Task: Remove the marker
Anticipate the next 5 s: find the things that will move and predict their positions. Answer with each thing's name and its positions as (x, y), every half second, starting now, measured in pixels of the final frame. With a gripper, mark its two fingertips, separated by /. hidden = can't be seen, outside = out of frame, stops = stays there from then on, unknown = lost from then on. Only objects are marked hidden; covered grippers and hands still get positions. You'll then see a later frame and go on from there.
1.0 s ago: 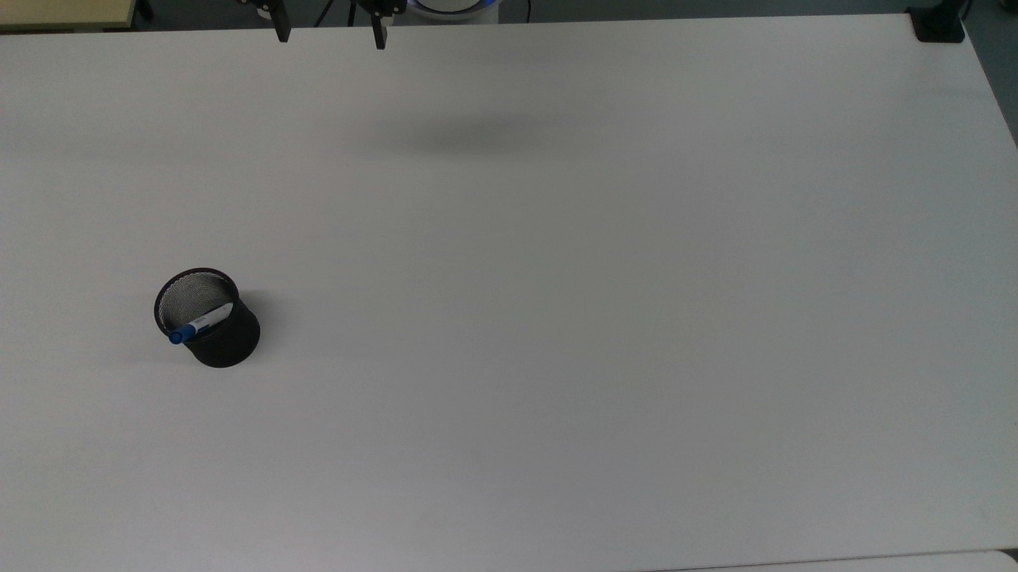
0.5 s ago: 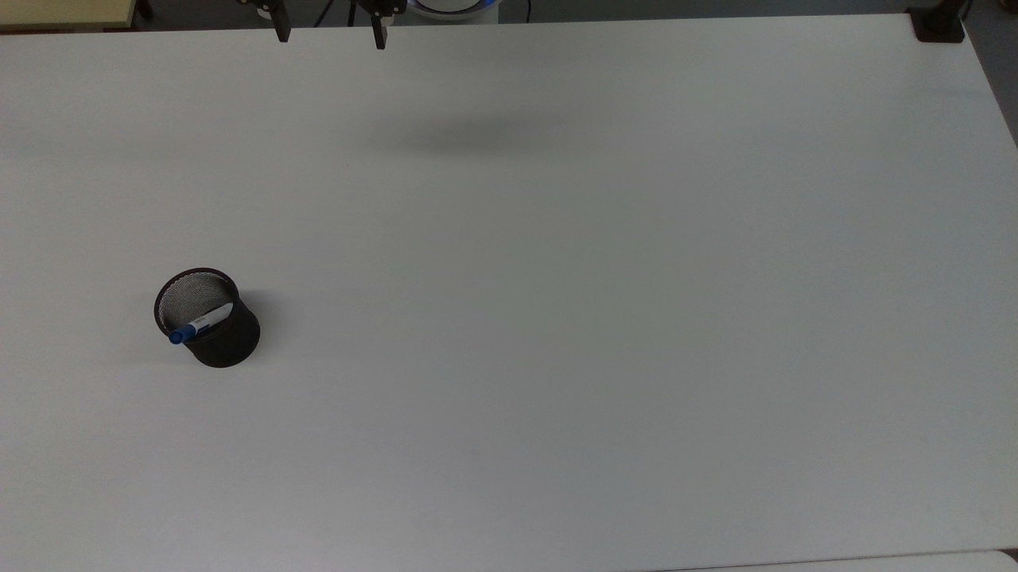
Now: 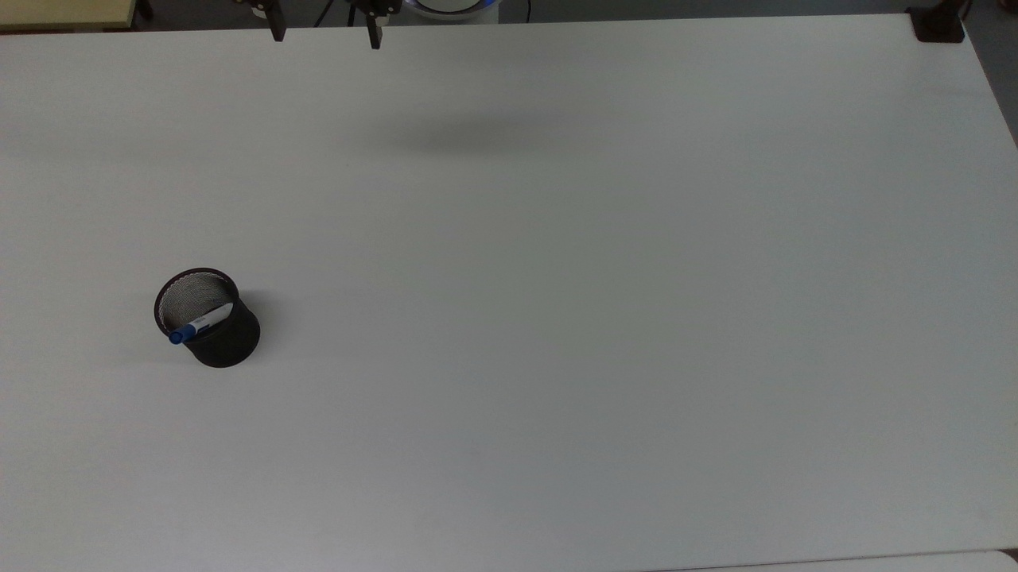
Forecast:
blue and white marker: (204, 323) (204, 323) (204, 323) (204, 323) (204, 323) (200, 321) (176, 306) (164, 222) (322, 171) (400, 200) (422, 228)
gripper: (285, 38)/(372, 44) (195, 119)/(285, 127) (135, 257)/(223, 274) (139, 309)/(221, 328) (143, 326)/(210, 342) (165, 341)/(184, 345) (127, 325)/(143, 329) (109, 215)/(125, 219) (310, 196)/(324, 198) (388, 243)/(401, 244) (415, 277)/(427, 277)

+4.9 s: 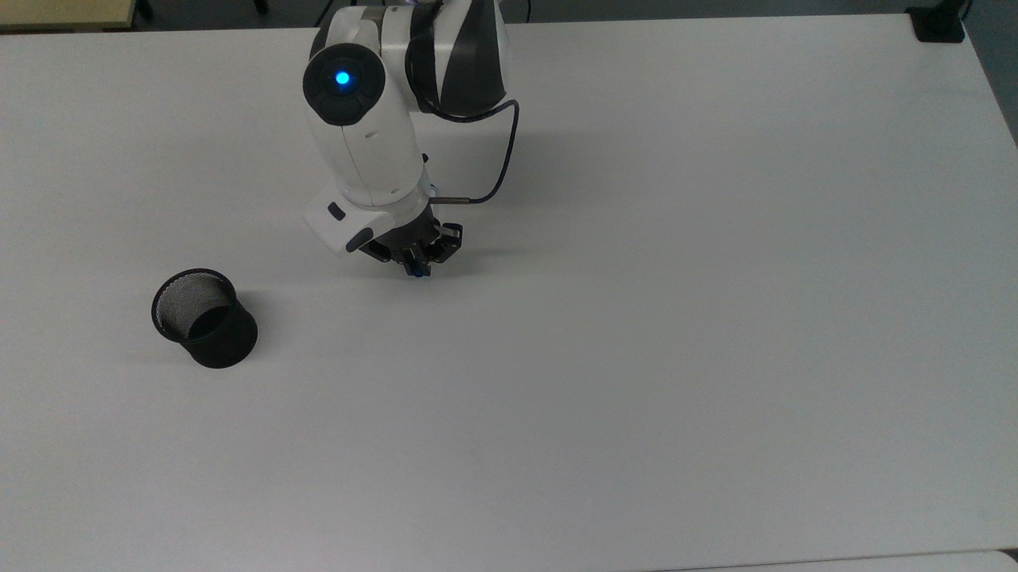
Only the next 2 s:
gripper: (412, 275)/(424, 275) (402, 277)/(441, 278) (363, 208)/(440, 214) (327, 11)/(413, 25) (312, 21)/(399, 33)

